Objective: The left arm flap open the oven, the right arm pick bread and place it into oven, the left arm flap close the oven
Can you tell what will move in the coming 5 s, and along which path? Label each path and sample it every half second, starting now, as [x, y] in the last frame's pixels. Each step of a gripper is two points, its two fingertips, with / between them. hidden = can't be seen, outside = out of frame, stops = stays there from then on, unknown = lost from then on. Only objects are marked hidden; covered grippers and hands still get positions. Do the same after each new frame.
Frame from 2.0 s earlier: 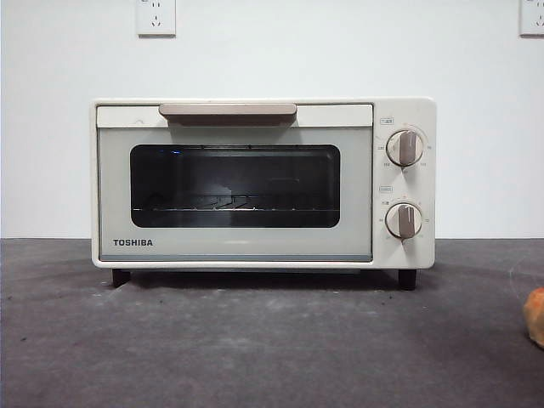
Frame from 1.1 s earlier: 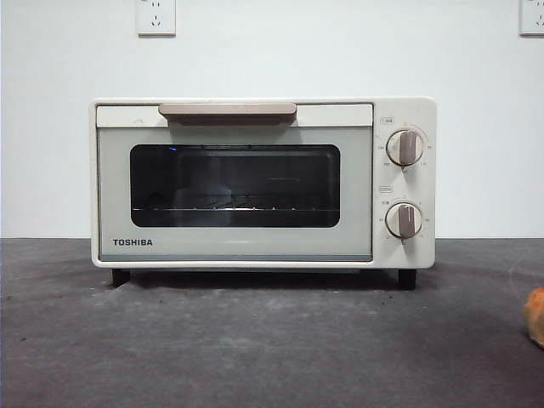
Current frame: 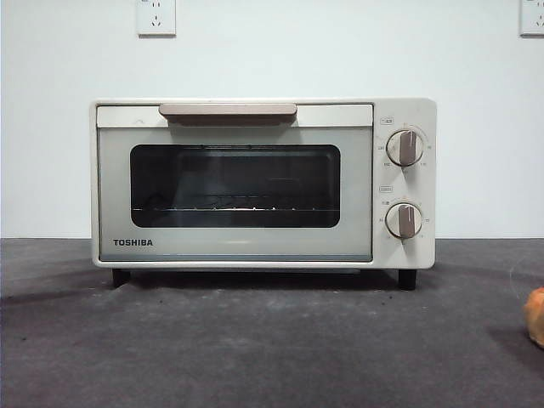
golden bread loaf: [537, 317] [537, 317] [537, 317] [537, 317] [537, 317] [537, 317] [537, 317] [537, 317] [540, 301] [524, 175] [522, 51]
left gripper: outside outside outside outside outside outside outside outside outside [61, 7]/[68, 4] [112, 34]/[119, 31]
right gripper: outside outside outside outside outside outside [538, 267]/[542, 264] [536, 332]/[542, 325] [542, 313]/[542, 304] [511, 183]/[531, 177] [511, 52]/[534, 53]

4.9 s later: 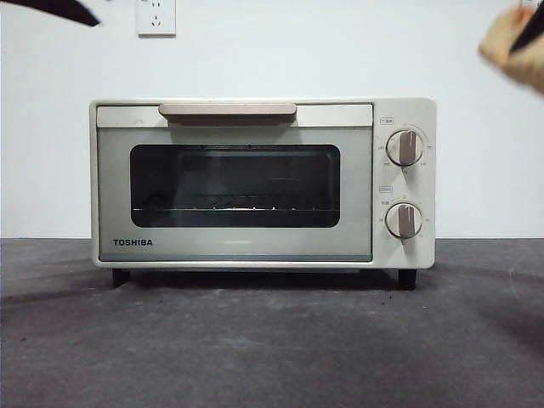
golden bread loaf: [522, 51] hidden hidden hidden hidden hidden hidden hidden hidden hidden [332, 91]
oven door with glass window: [235, 182] [235, 182] [235, 182] [234, 182] [232, 183] [226, 193] [220, 218] [218, 235] [218, 283] stops
left gripper: [93, 25]/[99, 22] [160, 57]/[168, 52] [190, 84]/[197, 80] [213, 105]/[221, 102] [214, 114]/[221, 110] [204, 152]/[212, 146] [173, 213]/[182, 204] [176, 246]/[185, 235] [158, 289]/[168, 280] outside outside
right gripper: [511, 52]/[534, 53] outside outside outside outside outside outside outside outside outside [305, 67]/[346, 89]

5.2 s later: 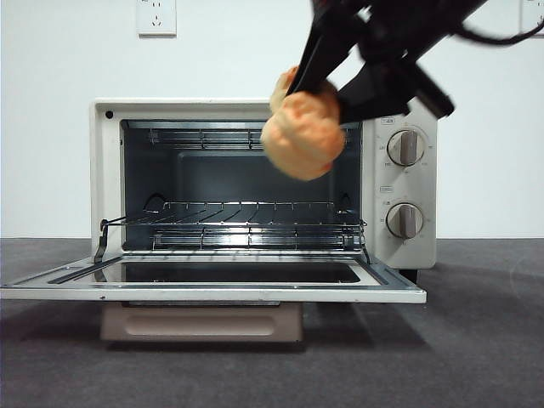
golden bread loaf: [303, 126] [292, 170] [298, 174] [291, 190] [289, 196] [289, 196] [289, 196] [289, 196] [290, 193] [290, 183] [290, 183]
oven door with glass window: [218, 283] [218, 283] [218, 283] [218, 283] [218, 283] [218, 283] [218, 283] [218, 283] [216, 273] [223, 210] [231, 181]
left gripper: outside outside outside outside outside [53, 105]/[60, 99] outside [2, 320]/[5, 316] [12, 307]/[18, 300] [57, 220]/[63, 213] [87, 131]/[91, 126]
right gripper: [286, 96]/[321, 121] [282, 146]/[313, 164] [291, 153]/[318, 169] [269, 153]/[320, 184] [275, 90]/[342, 139] outside outside outside outside outside outside

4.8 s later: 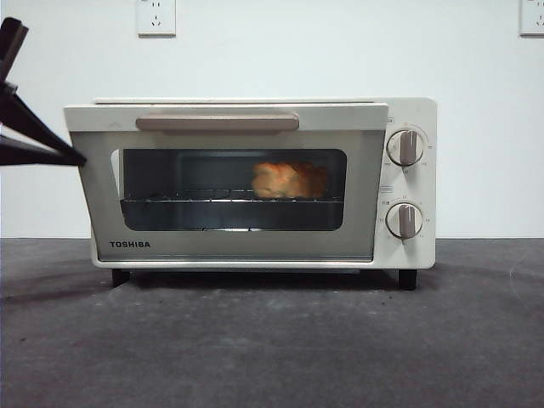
left gripper: [82, 165]/[86, 160] [94, 89]/[98, 85] [101, 42]/[106, 38] outside outside outside outside outside outside outside outside

